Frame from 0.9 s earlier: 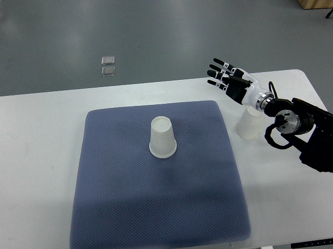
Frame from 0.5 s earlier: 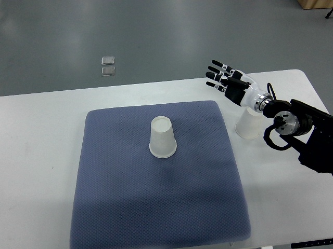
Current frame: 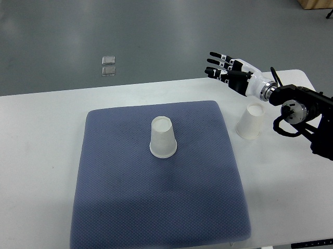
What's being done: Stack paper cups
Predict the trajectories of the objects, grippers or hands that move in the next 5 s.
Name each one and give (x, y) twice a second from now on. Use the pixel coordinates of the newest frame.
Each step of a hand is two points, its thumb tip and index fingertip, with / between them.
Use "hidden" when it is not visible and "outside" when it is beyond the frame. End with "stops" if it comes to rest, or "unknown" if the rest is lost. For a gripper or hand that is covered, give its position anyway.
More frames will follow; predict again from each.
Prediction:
white paper cup: (250, 122) (250, 122) (250, 122) (250, 122) (250, 122) (251, 121) (251, 119) (252, 117) (248, 88) (221, 53) (154, 95)
black and white robot hand: (206, 72)/(210, 53) (228, 94)/(216, 67) (255, 93)/(229, 71) (266, 90)/(235, 68) (263, 107)/(238, 85) (261, 121)/(242, 100) (260, 119)/(244, 102) (259, 117)/(245, 103) (256, 87)/(240, 74) (230, 52)/(210, 39) (162, 93)/(141, 78)

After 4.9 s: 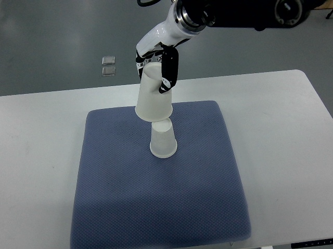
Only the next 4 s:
white paper cup: (154, 94) (155, 99) (157, 104) (158, 108) (161, 115) (162, 126) (163, 135) stops
black and white robot hand: (161, 92)/(140, 77) (163, 97)/(144, 83) (164, 103)/(147, 88) (165, 108)/(150, 94) (168, 114)/(150, 99) (167, 112)/(147, 97) (170, 103)/(151, 87) (188, 62)/(179, 42) (201, 35)/(204, 19)

